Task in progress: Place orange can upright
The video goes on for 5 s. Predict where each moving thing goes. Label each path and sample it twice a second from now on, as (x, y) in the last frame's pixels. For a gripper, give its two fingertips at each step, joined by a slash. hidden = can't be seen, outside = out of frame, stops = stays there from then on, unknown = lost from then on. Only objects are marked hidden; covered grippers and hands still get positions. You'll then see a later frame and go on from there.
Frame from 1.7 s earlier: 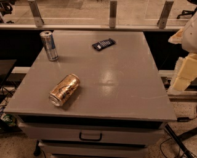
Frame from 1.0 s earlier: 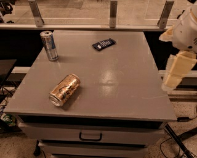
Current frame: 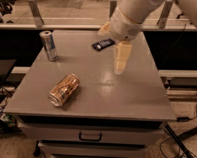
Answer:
orange can: (65, 90) (65, 90) (65, 90) (65, 90) (65, 90) (65, 90) (65, 90) (65, 89) (65, 79) (66, 68) (68, 61)
robot gripper: (98, 33)/(118, 73) (81, 42)/(108, 78) (64, 51)/(99, 82) (59, 60)/(98, 87) (55, 67)/(96, 90) (53, 72)/(93, 91) (54, 77)/(89, 92) (60, 80)/(80, 90) (61, 71)/(80, 81) (62, 60)/(81, 70) (64, 53)/(82, 64)

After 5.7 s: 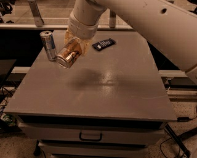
orange can: (71, 52) (77, 50) (83, 48) (87, 48) (89, 46) (89, 44) (89, 45) (91, 46) (91, 48) (91, 50) (91, 52)
robot gripper: (66, 44)/(84, 56) (71, 41)/(90, 51) (76, 38)/(95, 46) (78, 38)/(99, 43) (78, 36)/(98, 38) (76, 34)/(96, 33) (78, 35)/(97, 34) (81, 37)/(99, 34) (81, 39)/(99, 36) (81, 42)/(99, 39) (81, 45)/(99, 41)

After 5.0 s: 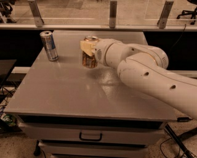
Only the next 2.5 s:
orange can: (91, 52) (92, 53) (93, 55) (88, 57) (86, 59) (84, 60)
robot gripper: (81, 45)/(99, 41) (82, 47)/(100, 42) (83, 49)/(101, 43) (78, 52)/(96, 45) (75, 53)/(94, 47) (73, 54)/(93, 48)

